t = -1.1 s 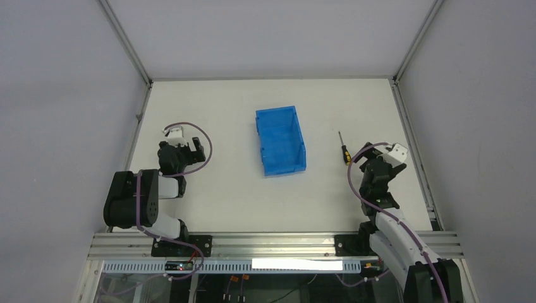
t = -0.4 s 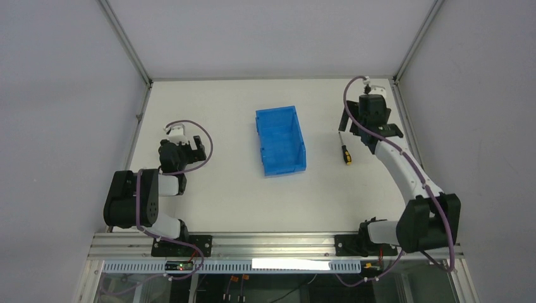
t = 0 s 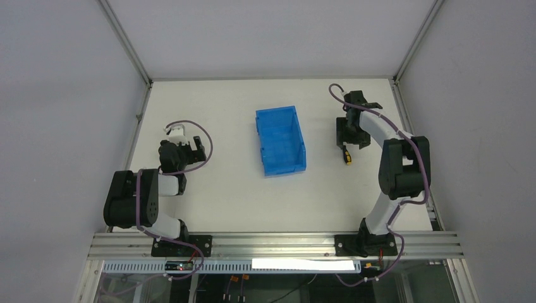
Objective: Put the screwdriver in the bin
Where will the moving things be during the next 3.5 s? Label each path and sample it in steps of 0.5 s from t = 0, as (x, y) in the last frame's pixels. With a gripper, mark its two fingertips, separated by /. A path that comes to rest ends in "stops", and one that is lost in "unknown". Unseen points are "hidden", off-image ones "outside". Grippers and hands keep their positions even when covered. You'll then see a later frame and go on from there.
black and yellow screwdriver: (344, 148) (344, 146) (343, 125) (306, 112) (282, 130) (280, 147) stops
right gripper: (339, 146)/(361, 147) (342, 151)/(349, 150) (340, 130)/(348, 129) (303, 120)/(312, 118) (280, 138)/(288, 135) (283, 150)/(292, 148) (302, 143)/(319, 144) (322, 137)/(347, 141)

